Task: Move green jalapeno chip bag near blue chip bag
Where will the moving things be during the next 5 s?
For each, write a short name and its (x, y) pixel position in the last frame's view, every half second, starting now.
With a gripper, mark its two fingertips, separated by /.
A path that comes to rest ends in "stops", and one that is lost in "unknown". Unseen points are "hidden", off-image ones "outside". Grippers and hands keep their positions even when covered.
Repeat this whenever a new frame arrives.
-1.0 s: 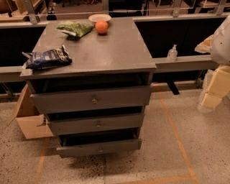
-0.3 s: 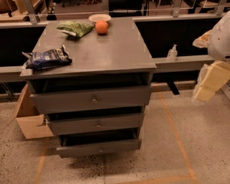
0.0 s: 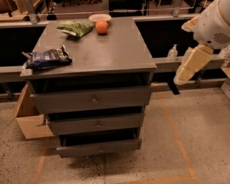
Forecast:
robot gripper: (180, 83)/(176, 80) (152, 62)/(149, 59) (125, 49)/(123, 46) (123, 48)/(121, 45) (112, 43)/(110, 40) (99, 39)/(97, 36) (90, 39)/(88, 35) (82, 37)/(80, 34) (75, 34)/(73, 31) (69, 34)/(68, 31) (66, 36)/(65, 33)

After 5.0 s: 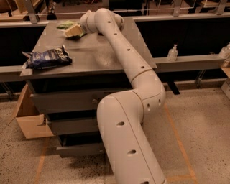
robot gripper: (66, 36)/(65, 33) (64, 40)/(63, 36) (62, 42)/(61, 38) (62, 37)/(61, 34) (66, 33)/(65, 30) (70, 30)/(69, 28) (73, 30)/(72, 27) (73, 31)/(72, 28) (73, 31)/(72, 28) (64, 34)/(63, 30) (59, 32)/(58, 28)

